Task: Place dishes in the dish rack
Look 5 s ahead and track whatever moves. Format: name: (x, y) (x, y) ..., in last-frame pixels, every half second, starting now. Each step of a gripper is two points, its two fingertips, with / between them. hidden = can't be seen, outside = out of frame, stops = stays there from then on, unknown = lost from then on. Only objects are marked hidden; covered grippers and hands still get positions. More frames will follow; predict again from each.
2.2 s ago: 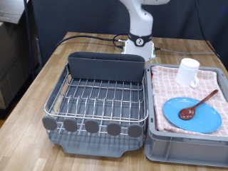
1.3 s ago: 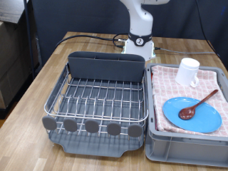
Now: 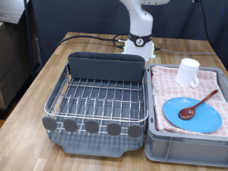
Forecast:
gripper: (196, 2)/(226, 7) (196, 13)/(224, 21) (199, 32)/(227, 39) (199, 54)/(225, 62) (199, 62)/(226, 69) (199, 75)/(225, 84) (197, 87)/(223, 95) (194, 95)/(219, 104) (193, 99)/(217, 108) (198, 102)/(210, 106) (204, 102)/(206, 104)

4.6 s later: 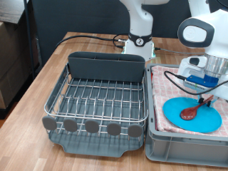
brown wooden spoon: (195, 109) (199, 109) (204, 98) (203, 90) (190, 79) (177, 68) (165, 57) (153, 46) (138, 42) (133, 40) (134, 40)
gripper: (200, 103)/(208, 105) (205, 102)/(207, 103) (209, 94)/(212, 95) (208, 84)/(211, 85) (197, 77)/(199, 78) (179, 64)/(181, 66) (170, 58)/(171, 59) (158, 48)/(159, 49) (142, 41)/(142, 42) (135, 39)/(135, 40) (138, 40)/(138, 41)

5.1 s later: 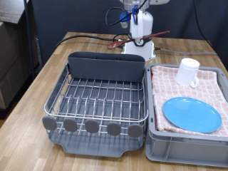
brown wooden spoon: (135, 40) (130, 43) (125, 47) (120, 54) (118, 58) stops
gripper: (137, 40)/(137, 41) (132, 42)/(132, 43) (127, 47)/(127, 48) (122, 53)/(122, 54) (117, 52)/(116, 57) (121, 43)/(120, 52) (135, 31)/(140, 39) (145, 26)/(157, 34) (153, 29)/(171, 36) (172, 32)/(194, 40) (182, 49)/(208, 53)

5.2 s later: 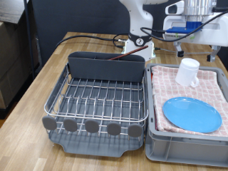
gripper: (181, 57)/(207, 61) (180, 73)/(206, 74) (178, 74)/(202, 76) (172, 79)/(194, 82) (169, 85)/(190, 87) (169, 89)/(189, 91) (169, 93)/(190, 95) (169, 96)/(191, 98) (169, 98)/(190, 100) (170, 98)/(192, 100) (169, 100)/(190, 102)

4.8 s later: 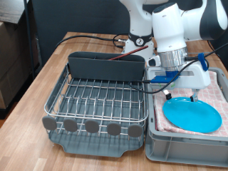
blue plate: (192, 115) (192, 115) (192, 115) (195, 116) (201, 116) (200, 116) (197, 114) (193, 109) (188, 100) (183, 87) (180, 72)
gripper: (171, 99)/(192, 101) (167, 100)/(188, 103) (167, 99)/(188, 102) (172, 100)/(188, 101) (177, 100)/(182, 101) (178, 100)/(179, 100) (176, 98)/(177, 98) (173, 90)/(174, 90) (169, 81)/(170, 81) (166, 63)/(167, 63) (164, 39)/(165, 40)

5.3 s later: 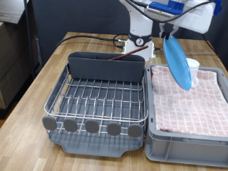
blue plate: (177, 63) (145, 57) (113, 51) (90, 47) (78, 47) (68, 53) (65, 65) (68, 74) (71, 80) (72, 83) (72, 83)
gripper: (164, 38)/(164, 39) (134, 32)/(134, 32) (95, 25)/(96, 25) (83, 23)/(84, 23) (70, 19)/(70, 20) (59, 27)/(60, 28) (56, 42)/(57, 42) (60, 52)/(61, 53) (64, 58)/(65, 59) (66, 63)/(67, 63) (64, 63)/(70, 65)

